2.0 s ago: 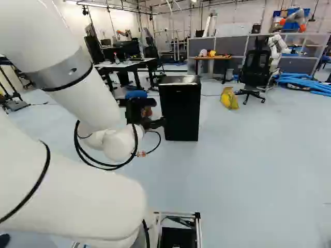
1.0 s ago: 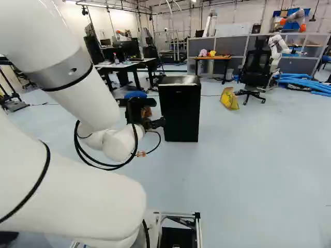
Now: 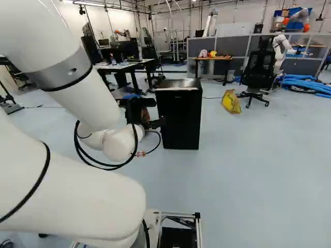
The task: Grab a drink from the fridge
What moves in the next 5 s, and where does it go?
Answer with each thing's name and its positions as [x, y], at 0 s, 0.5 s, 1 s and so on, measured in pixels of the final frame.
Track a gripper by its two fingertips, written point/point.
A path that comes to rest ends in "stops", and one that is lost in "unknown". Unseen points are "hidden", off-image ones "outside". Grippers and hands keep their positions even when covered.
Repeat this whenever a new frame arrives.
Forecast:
black mini fridge door: [179, 120] [179, 122] [180, 126] [180, 130] [180, 134] [183, 138] [190, 141] [194, 143] stops

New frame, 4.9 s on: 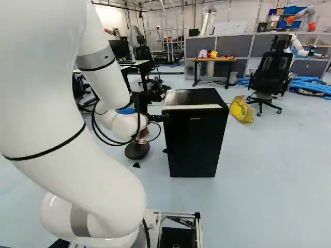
black gripper with orange fingertips: [169, 115]/[150, 109] [171, 117]/[152, 110] [173, 119]/[155, 112] [175, 119]/[157, 112] [175, 119]/[158, 111] [176, 118]/[160, 110] [176, 118]/[160, 110] [177, 118]/[161, 110] stops

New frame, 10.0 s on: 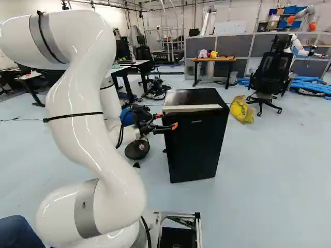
black mini fridge door: [194, 146] [194, 147] [195, 148] [195, 150] [196, 153] [198, 156] [200, 158] [204, 161] [208, 163] [214, 165] [223, 167]
black gripper with orange fingertips: [178, 124]/[164, 115] [180, 127]/[167, 116] [182, 130]/[170, 117] [184, 135]/[174, 120] [185, 141]/[177, 124] [185, 149]/[181, 129] [184, 157]/[185, 135] [187, 160]/[194, 136] [193, 161]/[204, 138] [200, 164]/[214, 142] [210, 164]/[227, 142]

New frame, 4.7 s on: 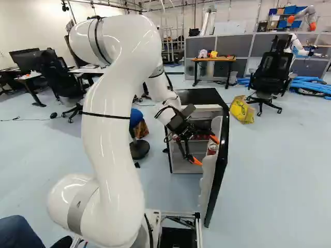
black mini fridge door: [217, 166] [227, 167] [237, 168] [245, 168] [249, 167] stops
black gripper with orange fingertips: [202, 165]/[219, 143] [215, 163]/[233, 142] [228, 160]/[248, 140] [240, 158]/[259, 137] [250, 155]/[264, 131] [258, 149]/[261, 124] [258, 141]/[252, 117] [256, 132]/[242, 111] [249, 126]/[230, 107] [237, 121]/[217, 107] [223, 119]/[201, 109]

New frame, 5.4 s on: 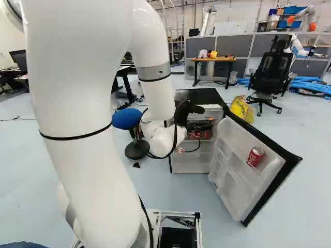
black gripper with orange fingertips: [213, 119]/[189, 112] [211, 124]/[187, 118] [210, 128]/[187, 122] [208, 129]/[185, 124] [204, 129]/[183, 126] [201, 130]/[180, 127] [200, 131]/[180, 129] [200, 132]/[180, 130] [201, 133]/[182, 130] [202, 133]/[183, 131] [202, 133]/[185, 131]

